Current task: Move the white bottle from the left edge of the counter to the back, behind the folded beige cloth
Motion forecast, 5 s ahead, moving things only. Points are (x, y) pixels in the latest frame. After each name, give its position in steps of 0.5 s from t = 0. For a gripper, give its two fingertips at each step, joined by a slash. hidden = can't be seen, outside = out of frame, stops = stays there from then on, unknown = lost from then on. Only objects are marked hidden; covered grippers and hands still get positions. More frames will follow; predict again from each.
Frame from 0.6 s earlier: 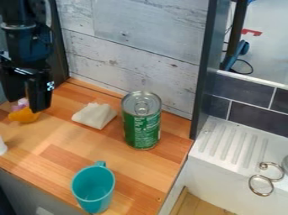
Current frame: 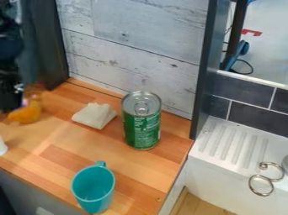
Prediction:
white bottle: (1, 145) (1, 145) (1, 145) (1, 145) (1, 144) (0, 132) (21, 98) (46, 70) (69, 84) (73, 89) (74, 89)
black robot gripper: (8, 110)/(0, 102) (5, 121)/(0, 112) (2, 131)/(0, 122) (1, 141)/(0, 132) (1, 142)/(0, 135) outside outside (48, 72)/(36, 66) (72, 87)/(63, 81) (77, 92)/(66, 85) (81, 93)/(63, 86)

